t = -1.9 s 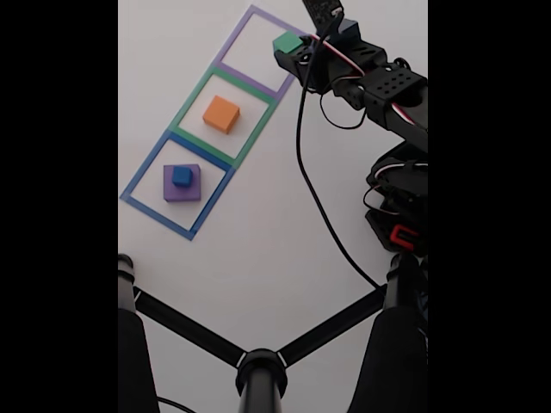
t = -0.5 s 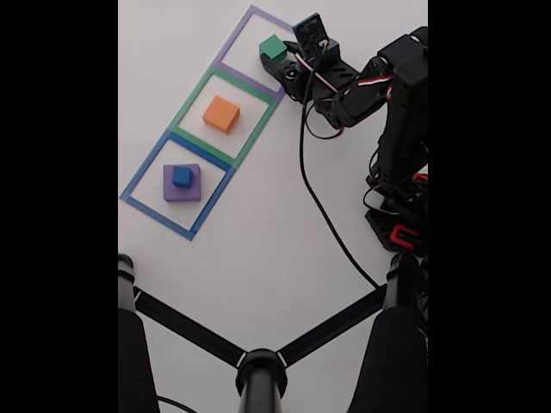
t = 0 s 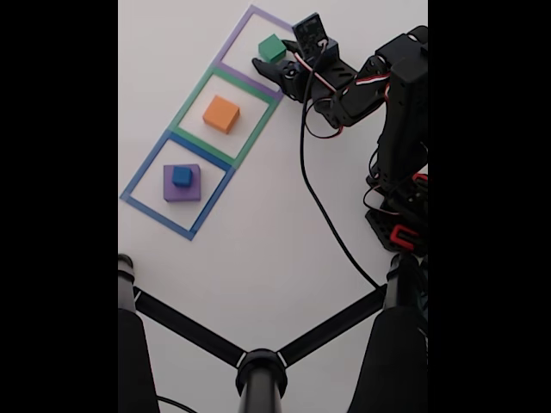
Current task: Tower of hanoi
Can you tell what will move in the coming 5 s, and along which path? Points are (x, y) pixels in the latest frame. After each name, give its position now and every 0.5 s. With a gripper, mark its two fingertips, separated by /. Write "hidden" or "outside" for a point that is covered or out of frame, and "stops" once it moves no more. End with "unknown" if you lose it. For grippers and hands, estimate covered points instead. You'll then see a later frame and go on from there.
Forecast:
black robot gripper: (282, 41)/(253, 60) (287, 27)/(265, 40) (297, 48)/(284, 62) (277, 88)/(271, 102) (259, 113)/(254, 136) (225, 127)/(214, 185) (204, 139)/(196, 198) (192, 148)/(186, 206) (183, 155)/(179, 213) (180, 160)/(176, 214) (180, 161)/(175, 203)

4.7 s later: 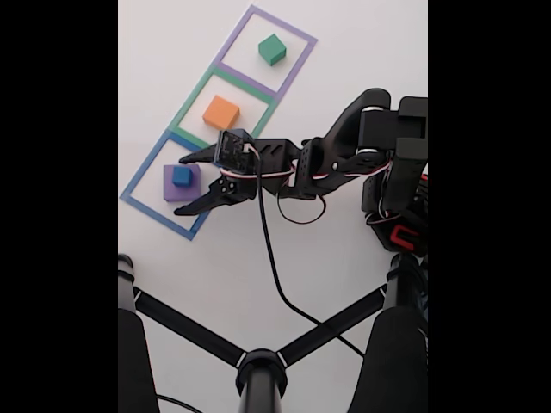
small blue cube: (182, 176) (183, 174) (183, 172) (188, 136) (194, 100) (224, 57) (261, 12) (279, 14) (282, 31) (280, 35) (276, 35)
black robot gripper: (180, 161)/(175, 213) (180, 161)/(175, 197) (180, 161)/(176, 182) (188, 124)/(180, 147) (196, 87)/(185, 112) (228, 48)/(216, 67) (266, 8)/(253, 19) (286, 5)/(268, 17) (290, 23)/(272, 36) (288, 28)/(270, 40) (284, 27)/(266, 39)

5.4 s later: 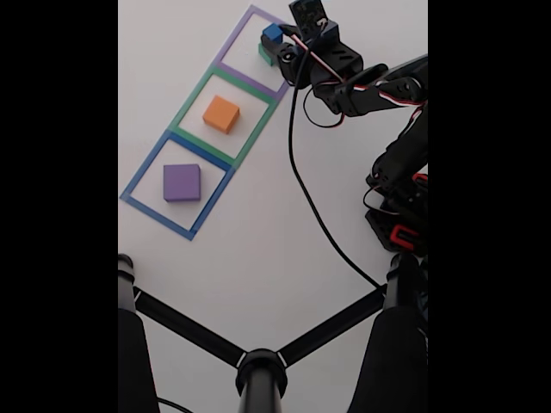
black robot gripper: (280, 26)/(263, 39) (279, 28)/(260, 41) (277, 28)/(254, 43) (277, 17)/(248, 39) (282, 13)/(270, 25) (295, 36)/(287, 49) (279, 51)/(263, 77) (262, 65)/(240, 105) (245, 80)/(216, 132) (238, 87)/(211, 139) (231, 94)/(206, 145)

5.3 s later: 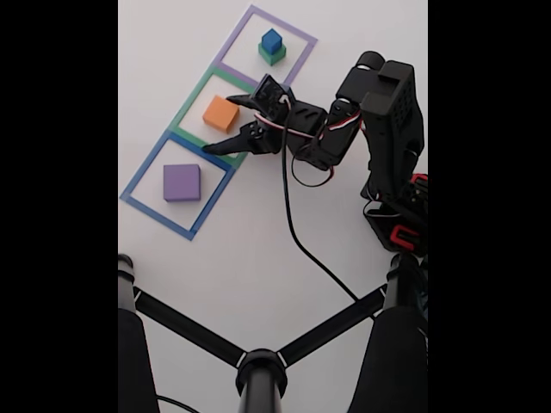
orange cube: (221, 114) (221, 114) (220, 108) (230, 87) (264, 95) (259, 121) (230, 147) (199, 165) (187, 170) (180, 174) (178, 177)
black robot gripper: (227, 98)/(203, 149) (228, 99)/(209, 128) (227, 94)/(208, 122) (242, 70)/(219, 104) (282, 75)/(257, 117) (273, 99)/(254, 144) (238, 126)/(225, 168) (201, 148)/(193, 185) (189, 153)/(181, 189) (179, 158)/(172, 192) (177, 159)/(169, 196)

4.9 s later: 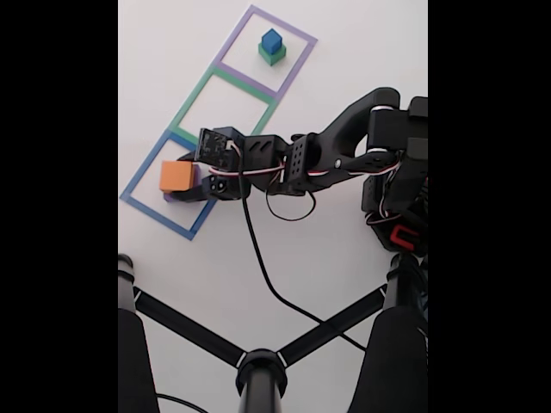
black robot gripper: (177, 159)/(170, 194) (175, 159)/(167, 200) (172, 138)/(162, 177) (224, 83)/(217, 124) (312, 27)/(298, 65) (325, 14)/(305, 44) (313, 25)/(281, 54) (301, 29)/(263, 55) (292, 27)/(255, 50) (285, 28)/(250, 51) (279, 29)/(248, 49)

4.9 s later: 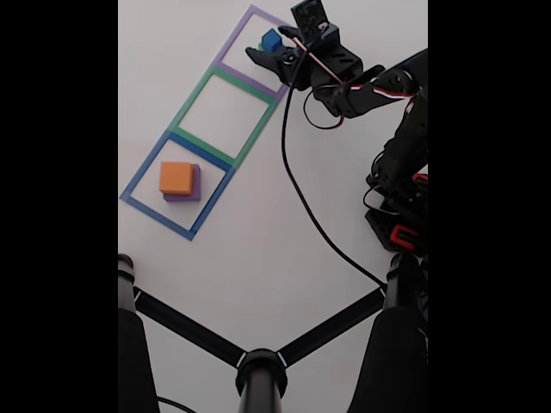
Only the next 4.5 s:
small blue cube: (272, 40) (272, 39) (270, 38) (269, 36) (290, 45) (285, 69) (255, 101) (234, 108) (231, 110) (231, 111)
black robot gripper: (279, 29)/(246, 50) (278, 30)/(255, 45) (276, 29)/(258, 42) (276, 27)/(258, 42) (295, 36)/(280, 52) (290, 60)/(274, 79) (259, 89)/(245, 109) (236, 96)/(223, 114) (232, 100)/(220, 116) (232, 100)/(220, 117)

